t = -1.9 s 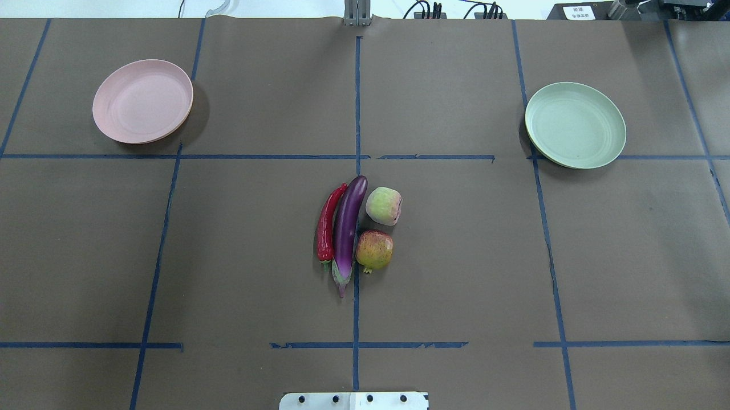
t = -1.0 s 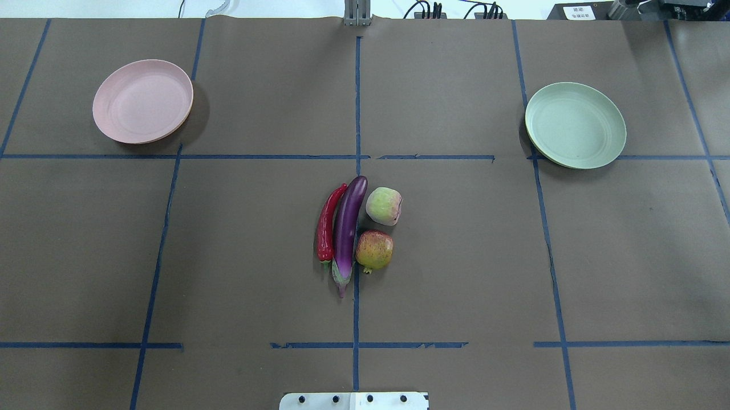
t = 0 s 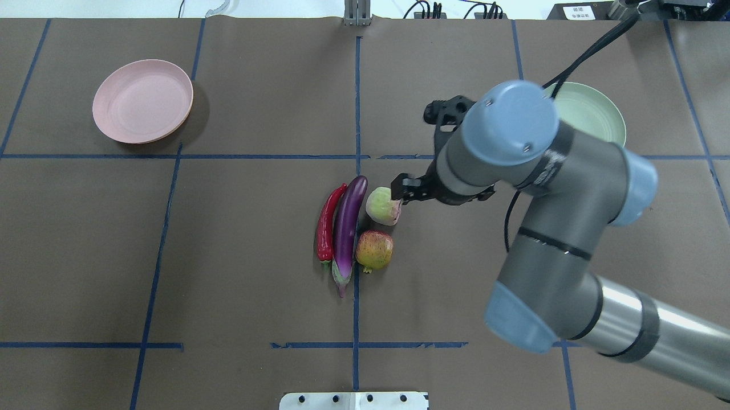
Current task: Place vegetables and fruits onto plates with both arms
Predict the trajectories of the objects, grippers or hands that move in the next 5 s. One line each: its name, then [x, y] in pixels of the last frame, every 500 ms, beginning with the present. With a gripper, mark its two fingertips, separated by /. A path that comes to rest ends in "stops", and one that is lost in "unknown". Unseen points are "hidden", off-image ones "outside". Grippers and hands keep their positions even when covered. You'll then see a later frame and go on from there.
red-green pomegranate: [374, 249] [374, 249] [374, 249] [374, 249] [373, 247] [400, 224] [466, 169] [532, 120] [597, 122] [606, 138] [606, 138]
robot's right gripper: [408, 198]/[457, 198] [355, 224]/[401, 224] [357, 238]/[401, 238] [355, 247]/[399, 246] [357, 252]/[396, 251] [365, 226]/[402, 227] [434, 159]/[472, 156] [518, 118]/[550, 112] [580, 124]/[609, 115] [582, 125]/[618, 115] [535, 109]/[573, 104]

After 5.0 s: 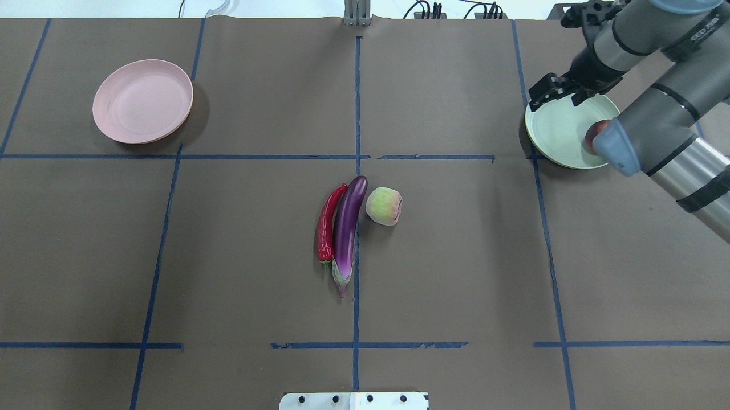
pale green peach: [383, 206] [383, 206] [383, 206] [383, 206] [383, 206] [383, 206] [383, 206] [396, 190] [482, 153] [563, 121] [568, 133]
robot's right gripper: [529, 110]/[568, 104] [417, 145]/[459, 146] [358, 190]/[402, 191] [362, 211]/[405, 211] [358, 212]/[401, 211] [359, 209]/[402, 207] [361, 208]/[399, 207] [374, 188]/[405, 188] [460, 135]/[490, 130] [547, 124]/[576, 116] [556, 131]/[592, 121]

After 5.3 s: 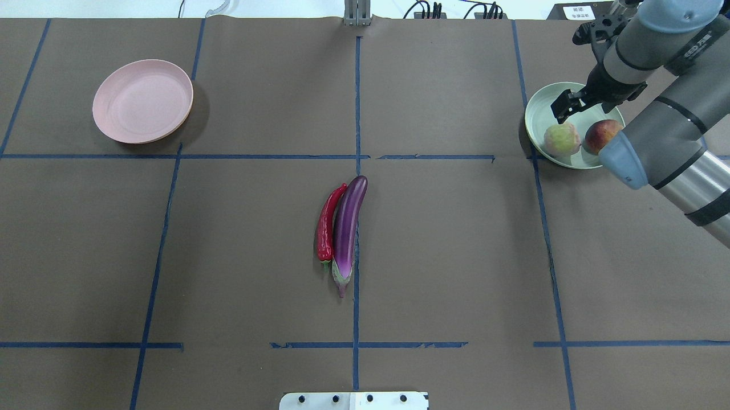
purple eggplant: [348, 232] [348, 232] [348, 232] [348, 232] [348, 232] [348, 232] [349, 231] [352, 227] [355, 222] [293, 153] [207, 115]
robot's left gripper: outside outside outside outside [143, 176]/[185, 183] [277, 217]/[322, 217] [326, 218]/[368, 217] [338, 226]/[367, 227] [346, 217]/[363, 217] [286, 150]/[302, 148] [172, 94]/[187, 94]
robot's right gripper: [560, 120]/[602, 110] [639, 96]/[684, 82] outside outside stops

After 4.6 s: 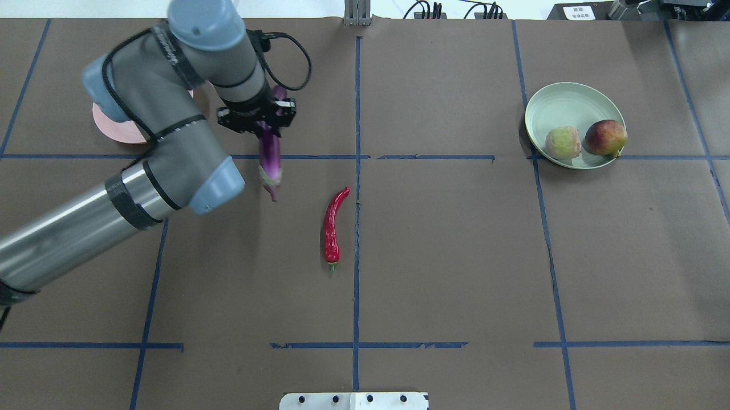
purple eggplant: [271, 139] [191, 109] [146, 99] stops
red chili pepper: [333, 228] [333, 228] [333, 228] [333, 228] [333, 228] [333, 228] [330, 226] [301, 201] [224, 138] [174, 114] [164, 113]
robot's left gripper: [261, 135]/[276, 133] [160, 91]/[175, 92] [145, 91]/[169, 92] [173, 94]/[215, 90] [260, 169]/[301, 165] [299, 219]/[340, 217] [317, 231]/[336, 230] [307, 212]/[317, 211] [216, 139]/[226, 138] [150, 109]/[160, 109] [124, 102]/[155, 103]

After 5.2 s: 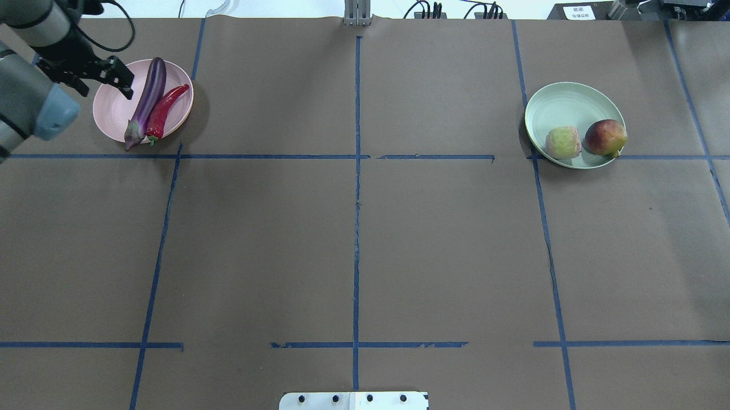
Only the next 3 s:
robot's left gripper: [90, 96]/[127, 99] outside outside outside outside stops

